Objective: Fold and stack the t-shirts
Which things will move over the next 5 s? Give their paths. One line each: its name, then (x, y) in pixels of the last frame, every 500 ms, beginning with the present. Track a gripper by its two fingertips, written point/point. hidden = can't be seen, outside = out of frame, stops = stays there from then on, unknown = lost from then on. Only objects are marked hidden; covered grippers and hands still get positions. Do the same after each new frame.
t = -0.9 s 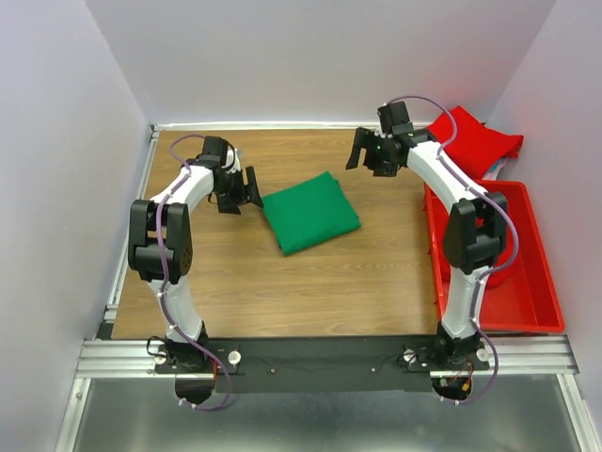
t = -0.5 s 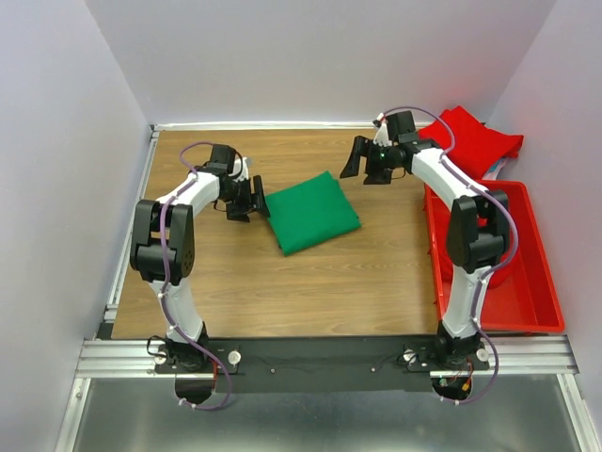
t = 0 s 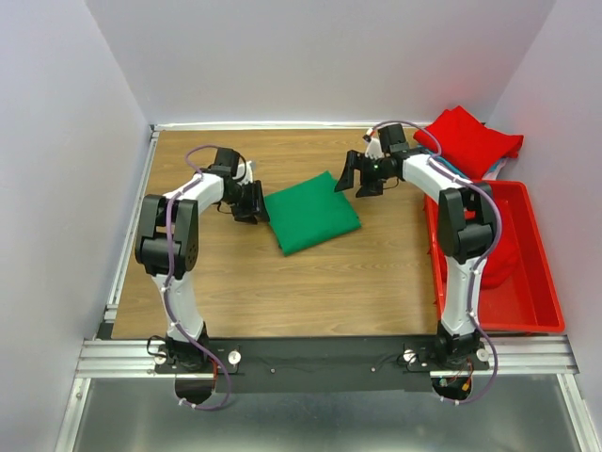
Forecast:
folded green t-shirt: (310, 213) (310, 213) (310, 214) (308, 216) (324, 200) (359, 166) (396, 135) (432, 120) (449, 114) (455, 116) (460, 129)
robot's left gripper: (258, 221)/(269, 219) (267, 220)/(269, 220) (271, 220)/(272, 219) (273, 218)/(278, 217) (260, 208)/(279, 204) (253, 210)/(272, 206) (252, 215)/(271, 211) (252, 217)/(271, 213) (252, 218)/(271, 215) (251, 220)/(270, 216) (249, 224)/(268, 219)
robot's right gripper: (336, 190)/(355, 196) (331, 197)/(348, 202) (320, 201)/(334, 204) (313, 213)/(314, 213) (334, 198)/(334, 198) (373, 142)/(373, 142) (410, 117)/(410, 117) (442, 106)/(442, 106) (465, 99)/(465, 99) (472, 107)/(472, 107) (483, 120)/(508, 136)

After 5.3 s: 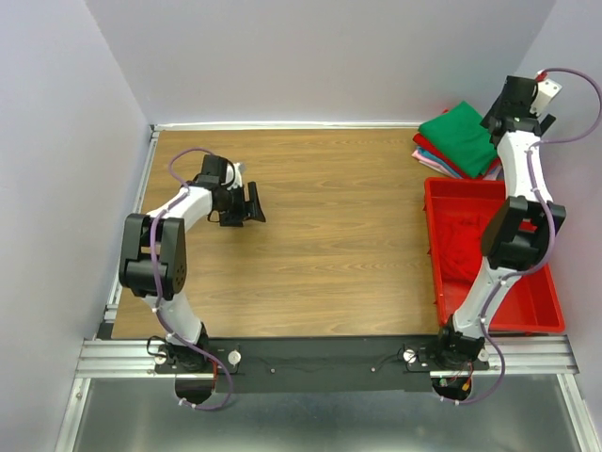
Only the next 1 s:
robot's left gripper: (243, 224)/(264, 219) (229, 202)/(252, 199) (215, 198)/(240, 195)
robot's right gripper: (497, 126)/(524, 143) (430, 147)/(461, 157) (359, 215)/(389, 218)

